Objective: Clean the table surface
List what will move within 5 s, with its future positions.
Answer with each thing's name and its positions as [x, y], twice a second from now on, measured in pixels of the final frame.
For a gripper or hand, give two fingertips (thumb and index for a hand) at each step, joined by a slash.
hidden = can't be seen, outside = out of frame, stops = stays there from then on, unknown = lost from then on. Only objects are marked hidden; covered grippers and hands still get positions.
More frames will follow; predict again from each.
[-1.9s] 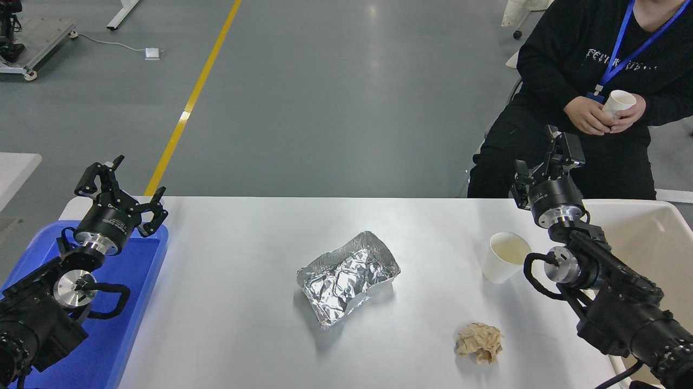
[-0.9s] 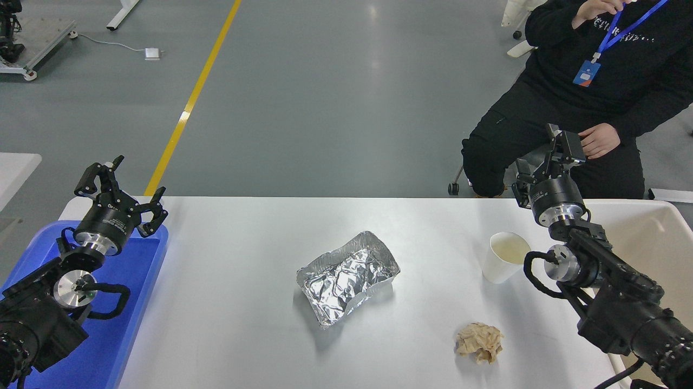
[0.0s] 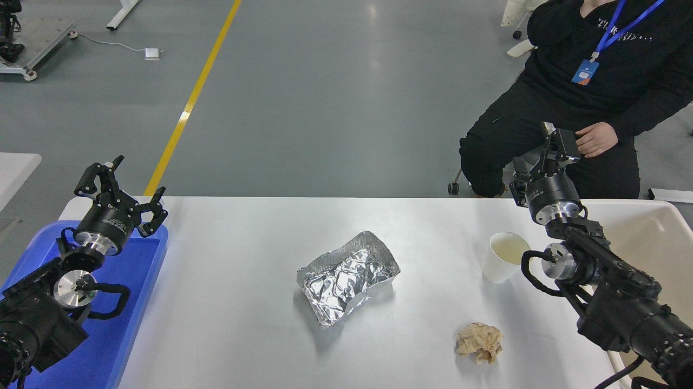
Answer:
white paper cup: [505, 257] [505, 257] [505, 257] [505, 257] [505, 257] [505, 257] [503, 257] [507, 256] [521, 249] [562, 233] [632, 203]
left hand: [606, 0]/[616, 0] [604, 0]/[615, 0] [606, 0]/[617, 0] [617, 0]/[630, 0] [623, 0]/[634, 5] stops
robot's right gripper: [546, 120]/[520, 153] [528, 118]/[505, 151] [490, 121]/[490, 154] [495, 185]/[522, 205] [521, 235]/[558, 250] [509, 243]/[546, 257] [509, 256]/[532, 263] [516, 263]/[516, 263] [519, 258]/[519, 258] [570, 244]/[570, 244] [667, 197]/[667, 197]

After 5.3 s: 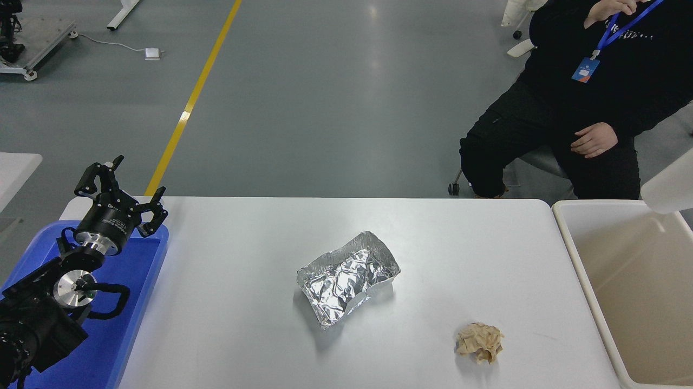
white paper cup: [674, 186] [682, 214] [679, 236] [653, 251] [638, 258] hidden hidden hidden hidden hidden hidden
left hand: [630, 0]/[637, 10] [633, 1]/[639, 12] [629, 0]/[636, 11] [623, 0]/[633, 5] [618, 0]/[630, 0] [616, 0]/[628, 0] [621, 0]/[632, 2] [628, 0]/[637, 7] stops
robot's right gripper: [691, 185]/[691, 185] outside [689, 247]/[689, 247] [650, 259]/[650, 259] [635, 247]/[668, 281] [638, 219]/[667, 253] [587, 162]/[578, 201] [529, 145]/[502, 178] [516, 151]/[487, 182] [497, 152]/[472, 185] [441, 173]/[455, 200]

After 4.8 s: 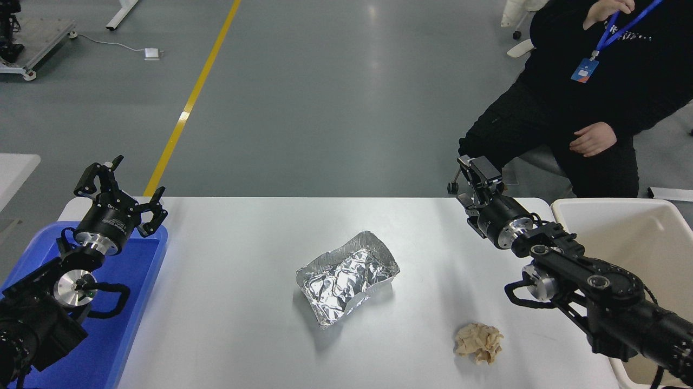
robot's right gripper: [463, 154]/[459, 189] [420, 227]/[449, 231] [410, 267]/[446, 270] [384, 282]/[422, 302] [373, 275]/[398, 312] [357, 263]/[380, 302] [379, 261]/[402, 295] [377, 267]/[399, 302] [375, 281]/[390, 308] [363, 278]/[375, 300] [366, 287]/[372, 299]

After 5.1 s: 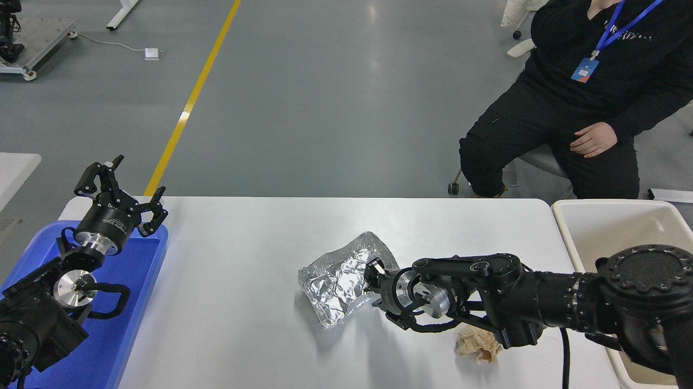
aluminum foil tray: [349, 279] [343, 276] [332, 287] [351, 285] [404, 256] [487, 195] [563, 160] [627, 162] [648, 213] [639, 253] [633, 263]
left hand: [620, 0]/[632, 0] [613, 0]/[626, 0] outside outside [611, 0]/[622, 2] [628, 0]/[633, 11] stops
robot's right gripper: [367, 290]/[371, 297] [363, 294]/[363, 294] [354, 301]/[354, 301] [370, 304]/[370, 304] [439, 260]/[439, 260] [530, 177]/[530, 177] [597, 151]/[597, 151] [673, 167]/[673, 167] [686, 234]/[686, 234] [662, 278]/[662, 278] [648, 287]/[648, 287]

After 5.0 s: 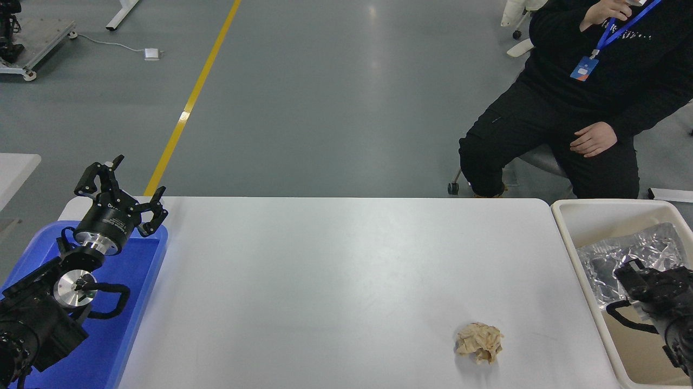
aluminum foil tray: [633, 263] [628, 271] [623, 282] hidden hidden hidden hidden hidden hidden hidden hidden
left hand: [625, 3]/[630, 14] [625, 3]/[631, 14] [626, 3]/[632, 14] [625, 2]/[631, 13] [625, 2]/[631, 13] [625, 2]/[631, 13] [621, 0]/[630, 6] [615, 0]/[627, 0] [615, 0]/[627, 0] outside [617, 0]/[627, 9]
robot's right gripper: [648, 287]/[648, 287] [634, 272]/[652, 303] [630, 253]/[652, 294] [618, 209]/[637, 247] [569, 161]/[560, 200] [508, 154]/[480, 186] [487, 157]/[456, 187] [478, 159]/[446, 188] [472, 151]/[462, 187] [470, 221]/[492, 244] [487, 295]/[525, 315]

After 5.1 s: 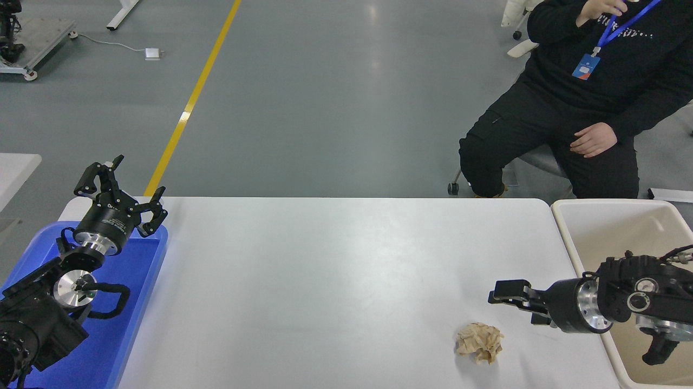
crumpled brown paper: [480, 341] [480, 341] [474, 337] [468, 332] [480, 320] [530, 291] [593, 253] [649, 231] [678, 223] [653, 233] hidden
left hand: [617, 0]/[627, 9] [625, 3]/[627, 18] [623, 5]/[625, 19] [622, 6]/[624, 21] [622, 7]/[623, 22] stops
robot's right gripper: [484, 304]/[523, 326] [461, 331]/[500, 357] [453, 328]/[489, 357] [454, 332]/[455, 333] [466, 325]/[466, 325] [516, 301]/[516, 301] [592, 253]/[592, 253] [644, 236]/[648, 237] [665, 219]/[671, 222] [641, 238]/[644, 242] [627, 255]/[628, 257]

